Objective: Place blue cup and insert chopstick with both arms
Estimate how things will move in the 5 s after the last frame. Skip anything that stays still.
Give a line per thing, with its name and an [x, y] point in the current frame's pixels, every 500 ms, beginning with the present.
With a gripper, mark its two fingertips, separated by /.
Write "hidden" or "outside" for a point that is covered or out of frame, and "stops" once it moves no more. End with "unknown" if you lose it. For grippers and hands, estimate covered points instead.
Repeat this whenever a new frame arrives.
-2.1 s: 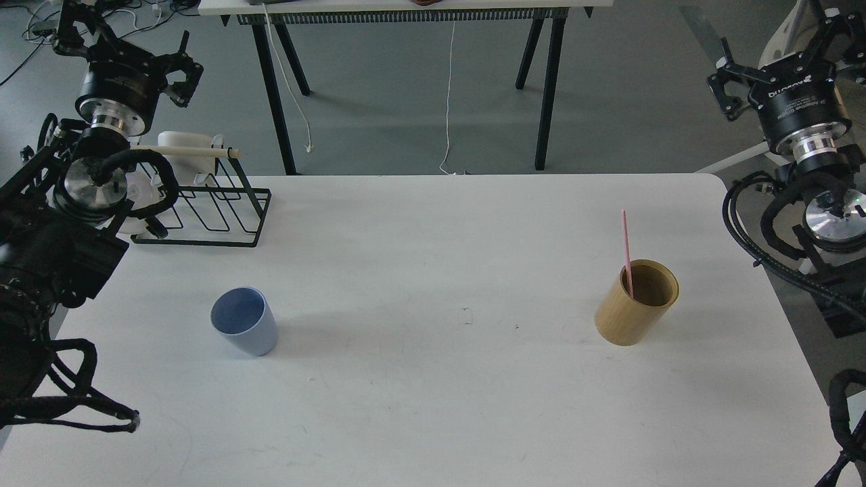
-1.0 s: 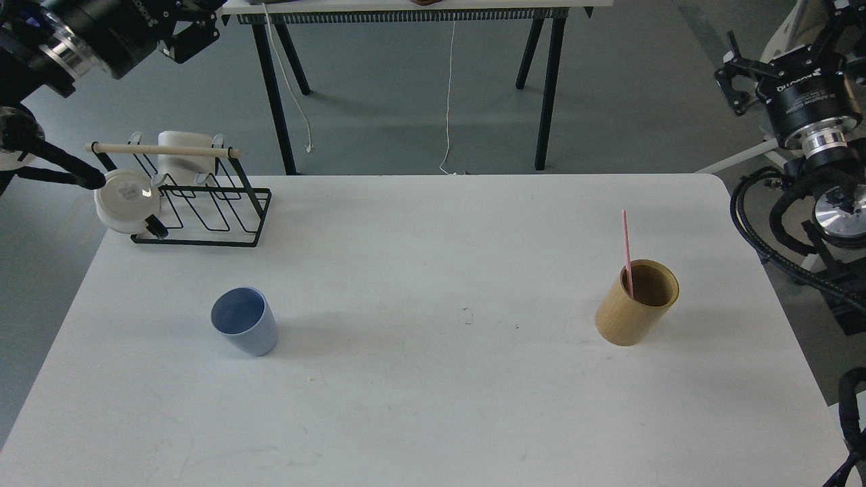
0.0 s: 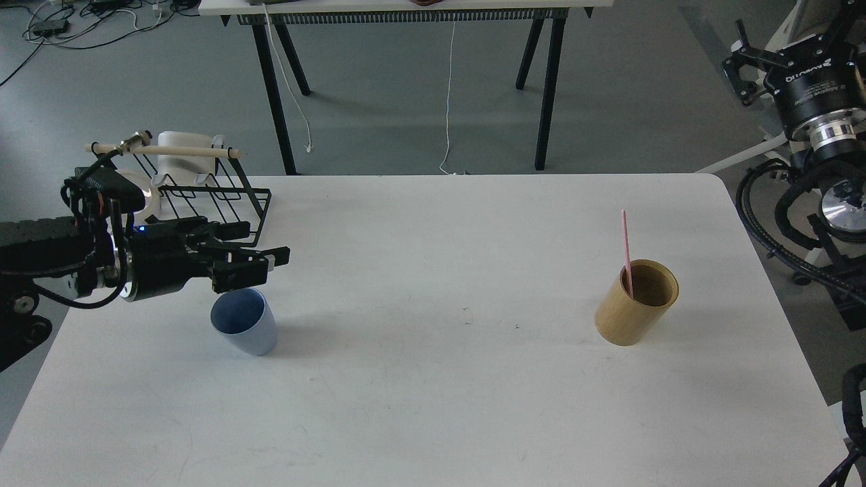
blue cup: [245, 322] [245, 322] [245, 322] [284, 308] [339, 289] [431, 287] [485, 322] [452, 326] [447, 333] stops
robot's left gripper: [278, 254]/[240, 230] [254, 300]/[221, 273] [239, 301]/[219, 286] [229, 293]/[227, 292] [320, 260]/[319, 259] [524, 268]/[523, 266] [512, 310]/[510, 308] [443, 297]/[441, 295] [438, 304]/[435, 300] [447, 307]/[435, 291] [475, 187]/[434, 165]
robot's right gripper: outside/[745, 17] outside/[745, 16] outside/[746, 14] outside/[746, 14] outside outside outside outside outside outside outside

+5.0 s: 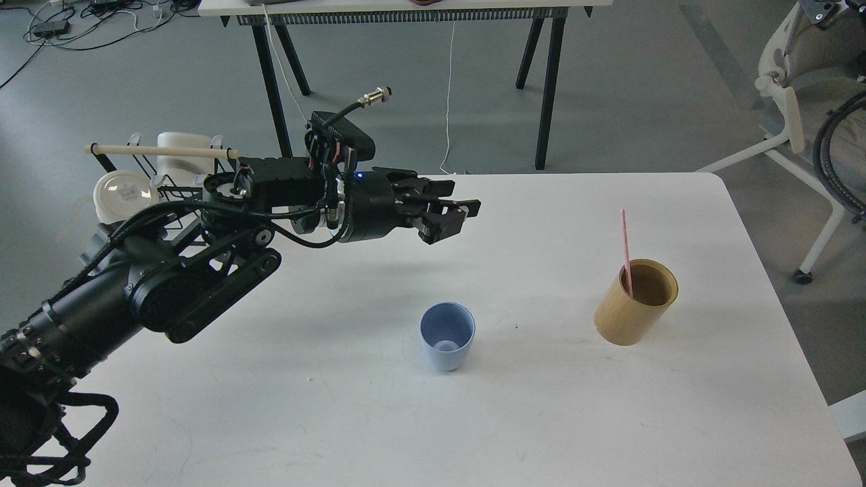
pink chopstick: [629, 265] [629, 265] [629, 265] [629, 265] [629, 265] [632, 264] [643, 244] [645, 191] [514, 166] [470, 246] [458, 266]
robot's left gripper: [476, 204]/[435, 176] outside/[375, 28] outside/[275, 10] outside/[259, 6] outside/[248, 21] outside/[246, 19] outside/[241, 15] outside/[236, 11] stops
robot's right gripper: outside outside/[767, 9] [672, 73]/[711, 85] [640, 200]/[679, 183] [616, 242]/[637, 228] [626, 242]/[628, 240] [632, 236]/[632, 236] [672, 130]/[672, 130] [505, 136]/[505, 136] [463, 214]/[463, 214] [449, 233]/[452, 231]

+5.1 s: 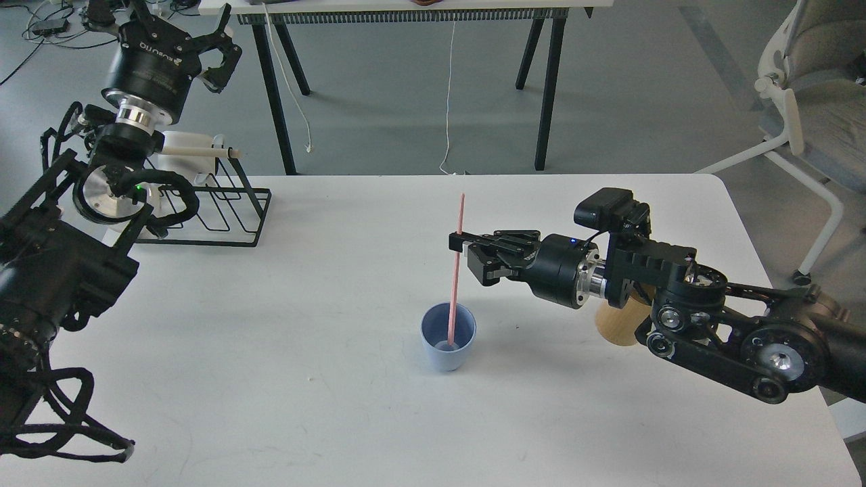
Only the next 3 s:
pink chopstick: [456, 269] [458, 277] [464, 279] [458, 285] [451, 293] stops
robot's right gripper: [451, 237]/[455, 235] [441, 255]/[459, 245] [451, 256]/[478, 242] [453, 260]/[472, 250] [464, 217]/[503, 201] outside/[582, 26] outside

